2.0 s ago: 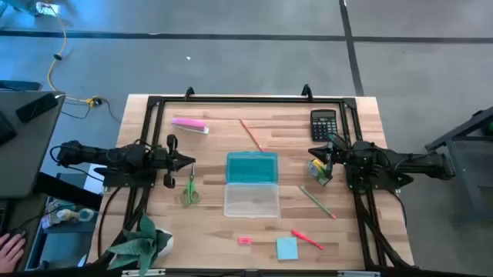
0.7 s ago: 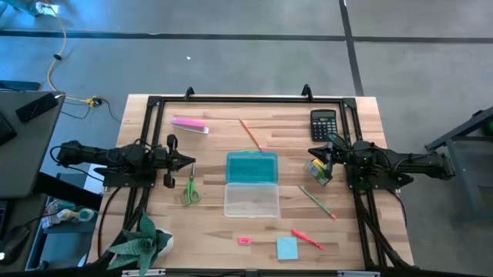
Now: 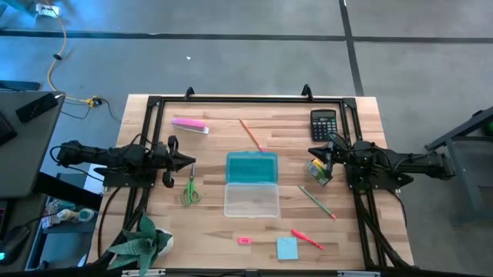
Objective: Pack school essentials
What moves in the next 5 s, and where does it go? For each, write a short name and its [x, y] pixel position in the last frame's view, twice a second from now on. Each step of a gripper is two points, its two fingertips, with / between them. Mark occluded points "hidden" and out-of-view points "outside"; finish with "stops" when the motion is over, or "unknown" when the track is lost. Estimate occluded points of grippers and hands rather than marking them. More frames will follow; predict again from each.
robot's left gripper: [195, 161]/[195, 161] [195, 158]/[195, 158] [195, 156]/[195, 156] [195, 154]/[195, 154] [195, 154]/[195, 154] [195, 154]/[195, 154] [194, 152]/[194, 153] [192, 145]/[192, 145] [189, 139]/[189, 139] stops
robot's right gripper: [308, 150]/[308, 150] [308, 149]/[308, 149] [308, 148]/[308, 148] [322, 122]/[322, 122] [330, 114]/[330, 114] [324, 107]/[324, 107] [325, 95]/[326, 94] [298, 91]/[303, 87] [271, 100]/[275, 96] [260, 128]/[265, 125] [258, 139]/[263, 136]

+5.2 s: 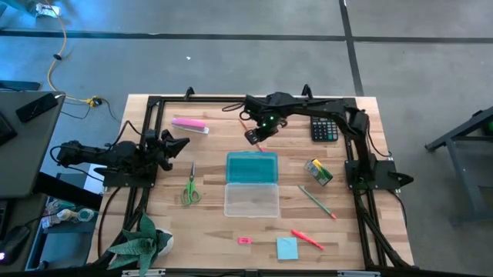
orange pencil: [251, 135] [251, 135] [251, 135] [251, 135] [251, 135] [251, 136] [250, 138] [254, 141] [255, 160] [255, 185] [253, 192]
robot's left gripper: [189, 140]/[189, 140] [190, 140]/[190, 140] [190, 141]/[190, 141] [190, 141]/[190, 141] [190, 141]/[190, 141] [190, 141]/[190, 141] [190, 141]/[190, 141] [193, 147]/[193, 148] stops
robot's right gripper: [259, 142]/[263, 139] [257, 144]/[261, 142] [257, 148]/[261, 145] [258, 147]/[263, 143] [261, 152]/[266, 148] [264, 153]/[265, 152] [267, 150]/[267, 150] [265, 143]/[266, 143] [263, 170]/[264, 170] [267, 188]/[266, 188] [274, 192]/[274, 191]

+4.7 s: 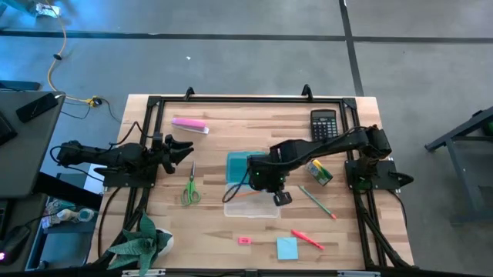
robot's left gripper: [193, 144]/[193, 149] [194, 146]/[194, 151] [194, 146]/[194, 151] [194, 146]/[194, 151] [193, 145]/[193, 150] [185, 136]/[185, 143] [182, 140]/[184, 146] [186, 145]/[188, 151] stops
robot's right gripper: [268, 192]/[268, 192] [276, 190]/[276, 190] [272, 190]/[272, 190] [272, 192]/[271, 189] [259, 194]/[258, 190] [242, 186]/[242, 184] [231, 173]/[231, 173] [225, 188]/[225, 188] [229, 195]/[229, 195] [233, 198]/[233, 198] [237, 204]/[237, 204]

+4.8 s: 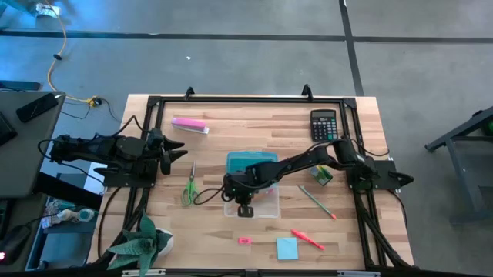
robot's left gripper: [185, 145]/[188, 151] [186, 149]/[188, 155] [186, 148]/[188, 154] [191, 158]/[196, 162] [194, 175]/[198, 176] [190, 190]/[193, 190] [184, 198]/[189, 198] [186, 198]/[195, 197] [187, 197]/[195, 197] [186, 197]/[191, 197] [186, 197]/[190, 197]
robot's right gripper: [236, 203]/[236, 203] [235, 195]/[235, 195] [237, 155]/[237, 155] [263, 118]/[263, 118] [290, 104]/[290, 104] stops

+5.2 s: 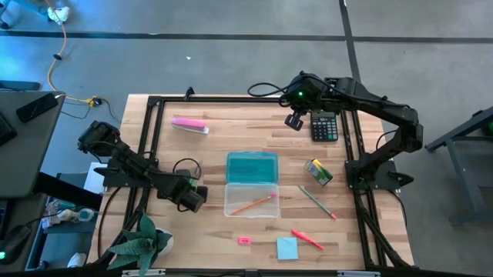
green-handled scissors: [193, 185] [199, 177] [225, 168] [244, 172] [248, 190] [249, 196] stops
robot's left gripper: [187, 194]/[190, 195] [196, 186]/[200, 187] [221, 166]/[224, 168] [240, 173]/[240, 177] [240, 191]/[240, 195] [237, 192]/[236, 196] [236, 190]/[235, 196] [240, 188]/[239, 196] [242, 173]/[242, 180] [240, 154]/[241, 160] [235, 135]/[237, 141]
robot's right gripper: [291, 103]/[291, 103] [291, 102]/[291, 102] [301, 93]/[301, 93] [309, 90]/[309, 90] [309, 91]/[309, 91] [307, 97]/[307, 97] [309, 101]/[309, 101] [309, 117]/[309, 117] [320, 139]/[320, 139] [326, 170]/[327, 169] [324, 202]/[329, 198]

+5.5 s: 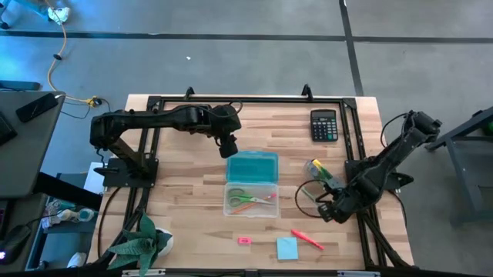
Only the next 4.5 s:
green pencil: [317, 202] [317, 202] [317, 202] [317, 202] [315, 203] [301, 205] [278, 196] [268, 193] [259, 191] [255, 194]
robot's left gripper: [233, 132]/[235, 138] [235, 131]/[237, 137] [235, 131]/[237, 137] [235, 131]/[237, 137] [230, 135]/[232, 141] [222, 137]/[224, 143] [222, 135]/[223, 141] [208, 133]/[210, 139] stops
robot's right gripper: [330, 213]/[336, 210] [330, 217]/[336, 214] [332, 218]/[337, 215] [330, 221]/[333, 219] [331, 222]/[331, 222] [314, 226]/[314, 226] [290, 206]/[290, 206] [278, 187]/[278, 187] [273, 190]/[273, 190] [272, 189]/[271, 189]

